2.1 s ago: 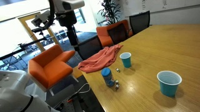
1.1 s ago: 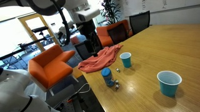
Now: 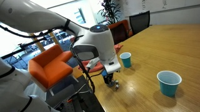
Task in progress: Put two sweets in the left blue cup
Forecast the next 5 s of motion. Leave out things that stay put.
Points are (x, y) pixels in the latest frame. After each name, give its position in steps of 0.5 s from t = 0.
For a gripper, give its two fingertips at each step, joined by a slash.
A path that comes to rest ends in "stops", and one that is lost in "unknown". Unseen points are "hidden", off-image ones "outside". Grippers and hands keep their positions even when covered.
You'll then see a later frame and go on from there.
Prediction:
small wrapped sweet: (117, 87) (117, 87) (117, 87) (117, 87) (117, 87) (118, 87) (120, 87) (122, 86) (123, 73) (123, 53) (121, 43)
gripper: (112, 83)/(116, 72) (112, 85)/(117, 75) (112, 89)/(118, 78) (113, 89)/(118, 79) (113, 89)/(118, 79) (115, 90)/(119, 82) (117, 89)/(118, 85) (118, 87)/(119, 86) (121, 77)/(121, 76) (118, 54)/(119, 53) (118, 44)/(118, 43)

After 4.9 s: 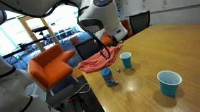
small wrapped sweet: (121, 42) (124, 47) (125, 52) hidden hidden hidden hidden hidden hidden hidden hidden
gripper: (118, 44)/(118, 44) (120, 48)/(120, 48) (122, 52)/(122, 52) (120, 54)/(121, 50) (112, 59)/(113, 52) (108, 63)/(107, 56) (108, 64)/(107, 56) (113, 62)/(111, 55) (116, 67)/(114, 60) (117, 70)/(114, 65) (120, 72)/(116, 67)

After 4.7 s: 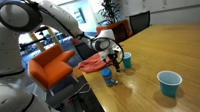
small green wrapped sweet: (118, 70) (118, 70) (118, 70) (119, 69) (118, 61) (118, 53) (118, 46) (122, 52) (124, 54) hidden hidden
gripper: (118, 71)/(115, 66) (120, 71)/(116, 66) (119, 71)/(116, 67) (119, 71)/(117, 69) (119, 70)/(118, 69) (117, 53)/(116, 52) (117, 46)/(117, 45) (121, 54)/(120, 53) (123, 55)/(122, 54) (124, 55)/(122, 51) (116, 49)/(113, 45)

